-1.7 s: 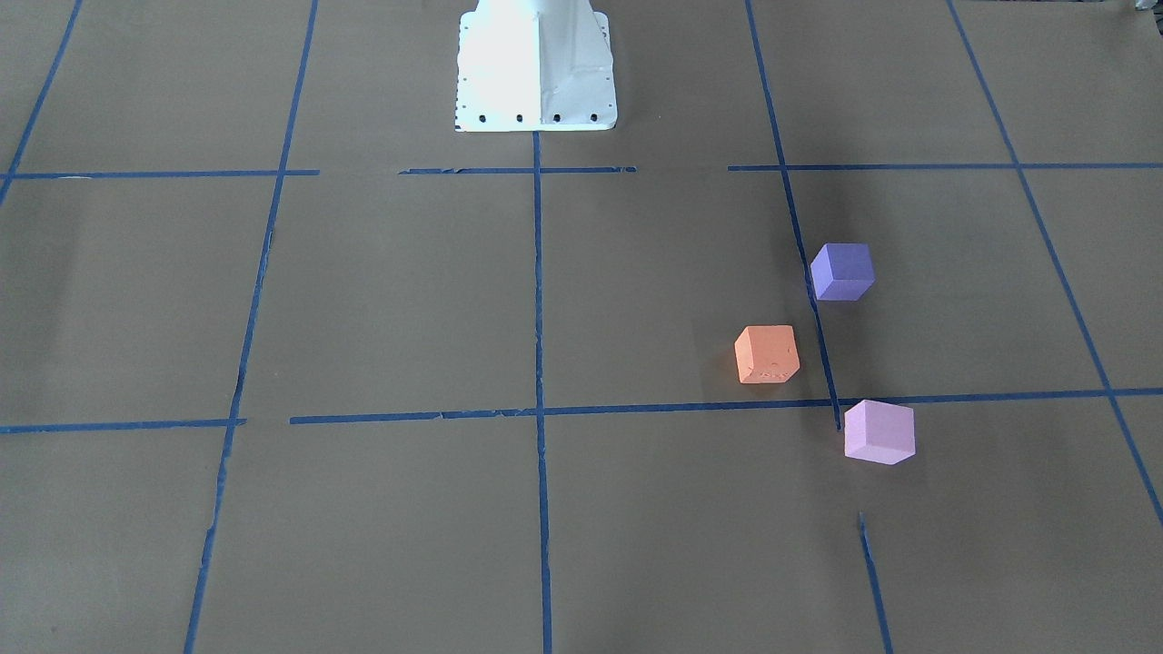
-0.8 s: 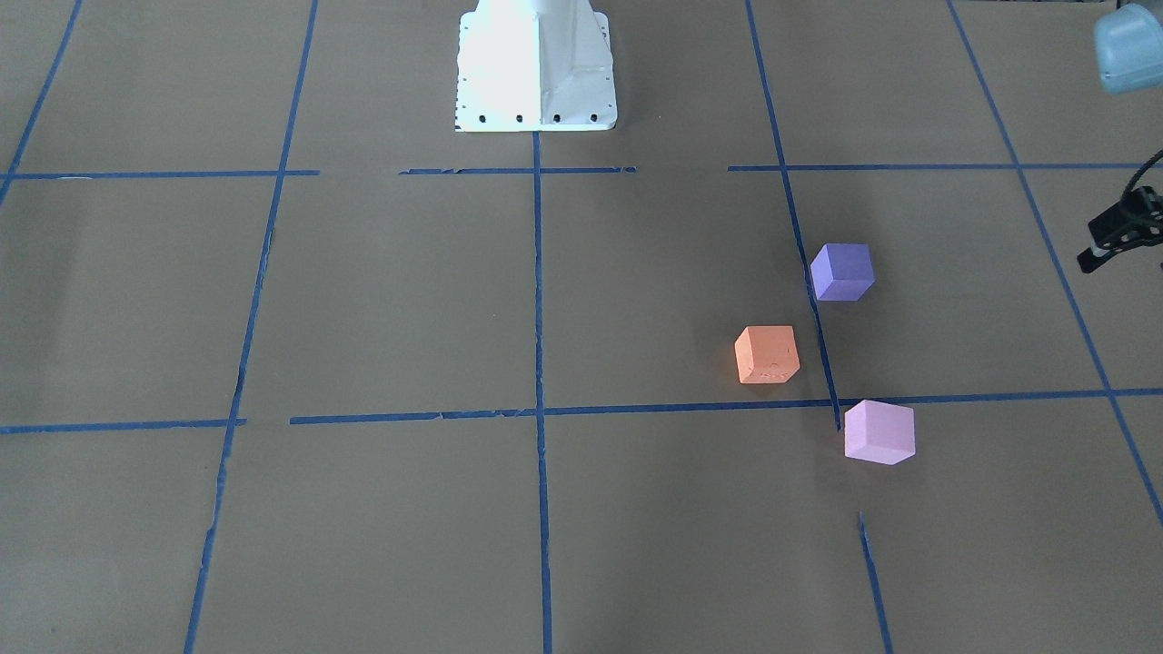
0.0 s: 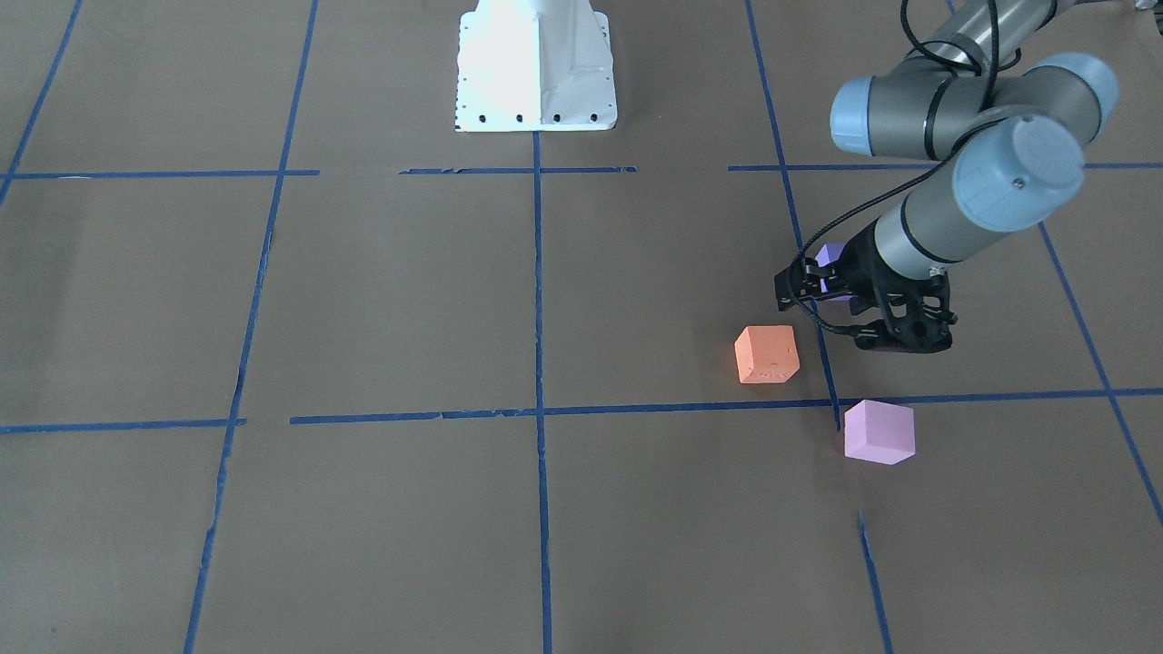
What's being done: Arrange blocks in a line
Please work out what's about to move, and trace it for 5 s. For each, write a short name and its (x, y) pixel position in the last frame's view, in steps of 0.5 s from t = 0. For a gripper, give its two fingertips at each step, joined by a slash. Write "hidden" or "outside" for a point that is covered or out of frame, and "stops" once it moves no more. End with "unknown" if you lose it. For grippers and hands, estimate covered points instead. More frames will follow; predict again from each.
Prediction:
orange block: (767, 354) (767, 354) (767, 354) (767, 354) (767, 354) (768, 356) (770, 358) (824, 332) (888, 301) (924, 285) (906, 303)
robot's left gripper: (852, 309)/(785, 305) (825, 333)/(760, 330) (822, 353)/(758, 351) (810, 353)/(746, 352) (797, 352)/(735, 351) (796, 355)/(735, 354) (786, 359)/(745, 359) (838, 338)/(797, 339) (925, 292)/(878, 291) (957, 286)/(913, 283) (933, 319)/(894, 317)

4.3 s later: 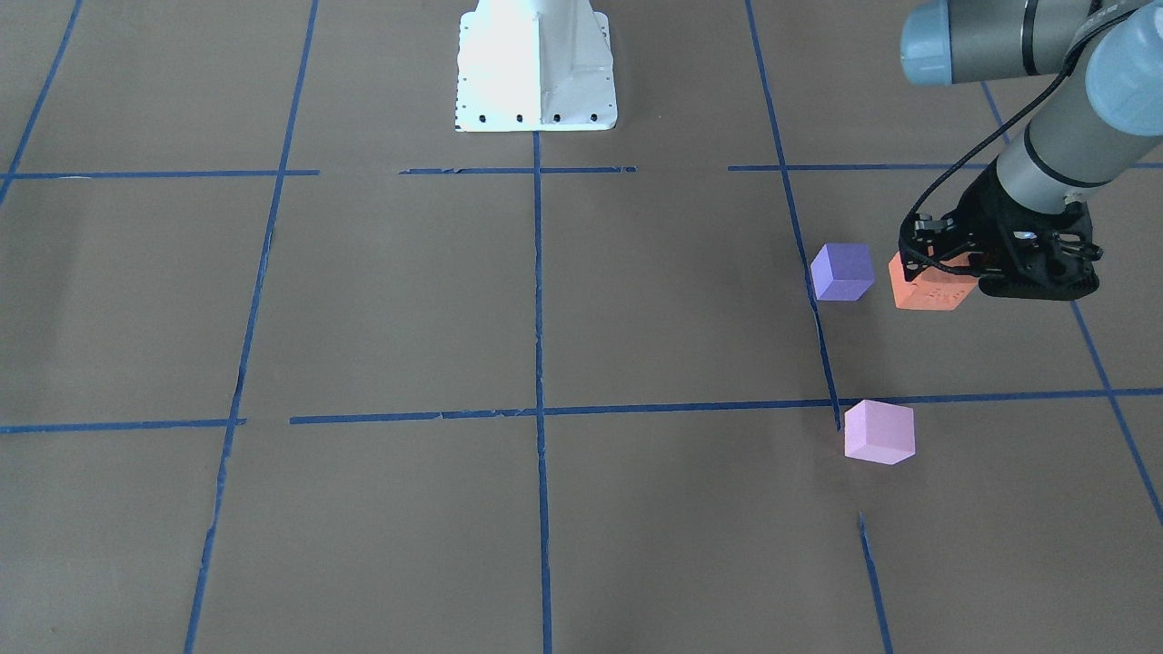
orange block: (930, 280) (912, 297) (894, 314) (875, 331) (870, 337) (867, 339) stops
robot's left gripper: (952, 279)/(907, 276) (945, 310)/(905, 307) (906, 325)/(869, 323) (892, 335)/(857, 332) (887, 339)/(852, 337) (884, 342)/(849, 340) (881, 343)/(847, 340) (889, 342)/(841, 339) (899, 342)/(839, 337) (963, 341)/(896, 336) outside/(1085, 311)

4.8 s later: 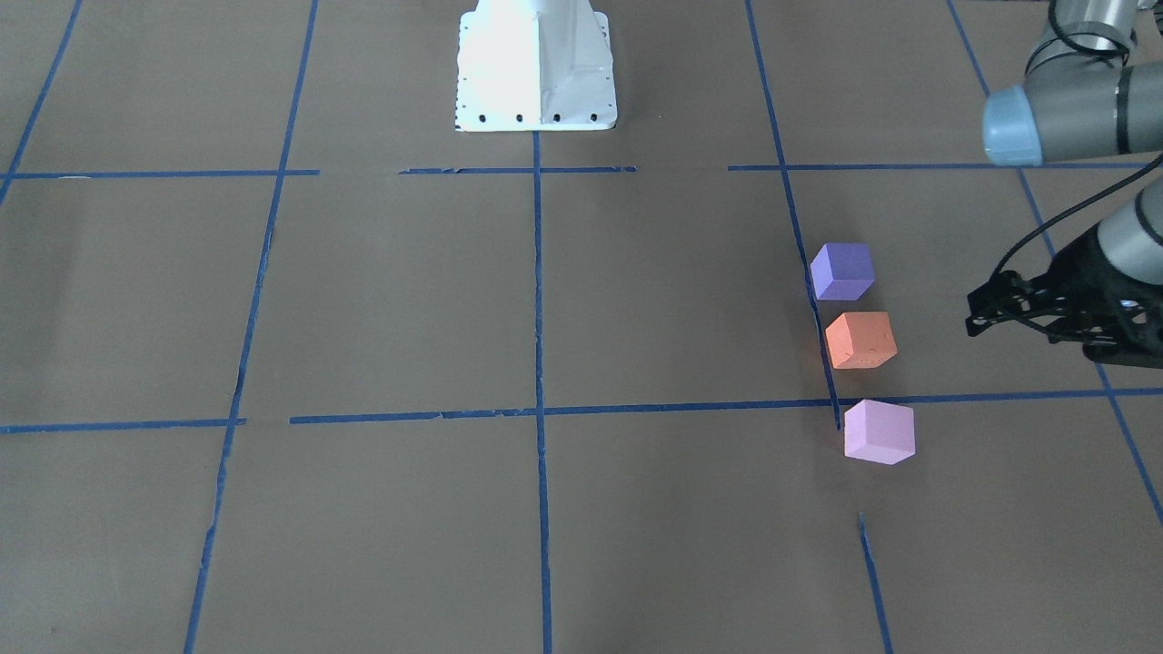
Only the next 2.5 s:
robot's left gripper: (1050, 337)/(975, 329) outside outside outside outside outside

